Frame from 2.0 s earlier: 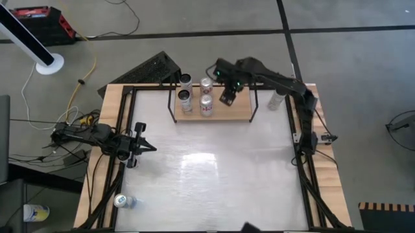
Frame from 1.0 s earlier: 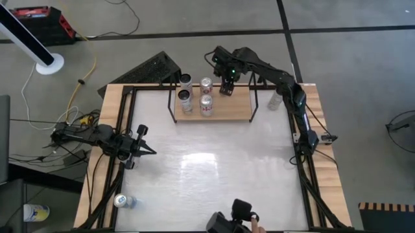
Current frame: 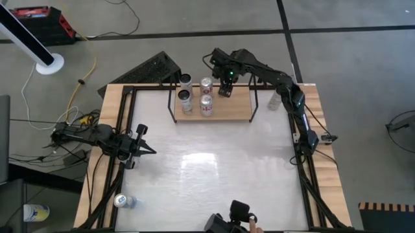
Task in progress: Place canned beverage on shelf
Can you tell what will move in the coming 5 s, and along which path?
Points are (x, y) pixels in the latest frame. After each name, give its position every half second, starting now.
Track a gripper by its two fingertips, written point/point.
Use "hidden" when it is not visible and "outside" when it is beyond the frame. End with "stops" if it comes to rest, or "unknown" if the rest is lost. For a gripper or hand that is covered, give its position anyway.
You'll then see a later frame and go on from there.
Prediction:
robot's left gripper: (156, 153)/(156, 153) (156, 153)/(156, 153) (156, 153)/(156, 153) (156, 153)/(156, 153) (156, 153)/(156, 153) (156, 153)/(156, 153) (156, 153)/(156, 153) (156, 153)/(156, 153) (154, 148)/(154, 148) (156, 159)/(156, 159) (137, 192)/(137, 192)
robot's right gripper: (225, 89)/(229, 80) (225, 89)/(228, 80) (225, 90)/(228, 81) (226, 90)/(229, 82) (226, 92)/(229, 84) (226, 94)/(230, 84) (228, 96)/(232, 82) (230, 95)/(236, 81) (227, 117)/(232, 100) (237, 151)/(238, 132) (228, 156)/(230, 139)

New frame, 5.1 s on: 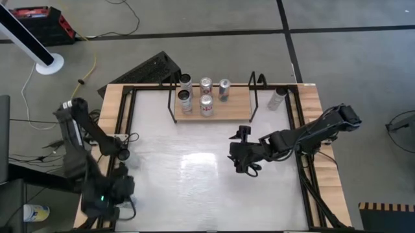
blue and silver can: (125, 201) (125, 201) (125, 201) (125, 201) hidden hidden (176, 149) (176, 146) (180, 145) (186, 147) (187, 146)
robot's left gripper: (131, 202)/(131, 202) (130, 201)/(130, 204) (130, 195)/(132, 208) (127, 195)/(127, 209) (125, 196)/(124, 211) (132, 191)/(129, 202) (172, 156)/(168, 166) (173, 133)/(169, 142) (183, 137)/(178, 145) (187, 138)/(181, 147) (189, 137)/(184, 147)
robot's right gripper: (228, 157)/(229, 139) (222, 152)/(223, 134) (222, 150)/(221, 133) (220, 148)/(219, 131) (219, 146)/(218, 129) (228, 156)/(229, 139) (238, 176)/(243, 160) (236, 182)/(244, 167) (222, 185)/(228, 170) (219, 181)/(225, 165) (218, 176)/(223, 159)

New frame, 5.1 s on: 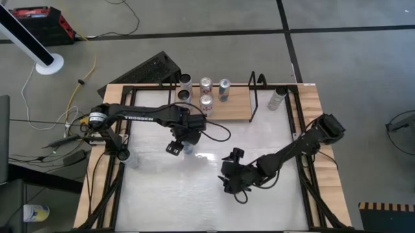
blue and silver can: (187, 146) (187, 146) (187, 146) (187, 146) (187, 146) (187, 146) (187, 146) (199, 138) (219, 127) (222, 115) (223, 107)
robot's left gripper: (188, 136)/(182, 146) (173, 131)/(170, 142) (160, 126)/(158, 138) (162, 120)/(163, 132) (165, 114)/(170, 125) stops
robot's right gripper: (218, 175)/(222, 159) (214, 169)/(219, 153) (206, 169)/(210, 152) (189, 144)/(195, 128) (180, 146)/(186, 131) (180, 144)/(187, 130) (181, 146)/(188, 133) (184, 145)/(189, 136) (214, 126)/(218, 116) (220, 105)/(224, 97) (218, 104)/(222, 96)

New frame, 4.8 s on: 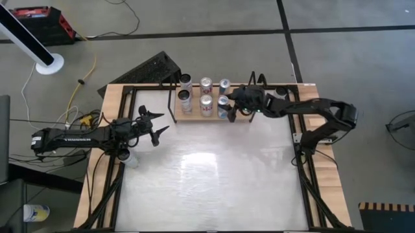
robot's right gripper: (218, 105)/(222, 97) (219, 104)/(223, 96) (218, 105)/(223, 95) (219, 105)/(224, 94) (220, 104)/(225, 93) (223, 104)/(228, 93) (251, 82)/(263, 77) (276, 86)/(289, 87) (277, 89)/(290, 91) stops

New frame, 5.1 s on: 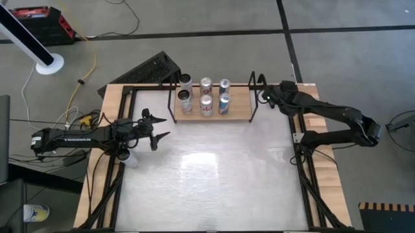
white can with black lid: (277, 99) (277, 99) (277, 99) (277, 98) (278, 97) (271, 91) (262, 83) (253, 78) (250, 82) (246, 85) (244, 86)
robot's right gripper: (276, 90)/(289, 92) (272, 86)/(285, 88) (275, 89)/(288, 91) (275, 95)/(288, 97) (274, 94)/(287, 94) (271, 94)/(281, 94) (268, 70)/(280, 70) (245, 74)/(256, 73) (239, 77)/(249, 77) (241, 82)/(251, 82) (240, 82)/(250, 82)

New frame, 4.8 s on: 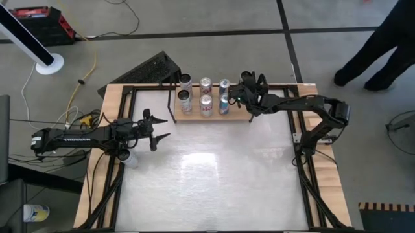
robot's right gripper: (240, 83)/(250, 82) (240, 82)/(250, 82) (237, 79)/(247, 77) (238, 80)/(247, 78) (239, 80)/(248, 78) (239, 80)/(248, 78) (239, 80)/(249, 78) (237, 80)/(250, 77) (237, 79)/(249, 76) (234, 73)/(246, 69) (236, 73)/(248, 70)

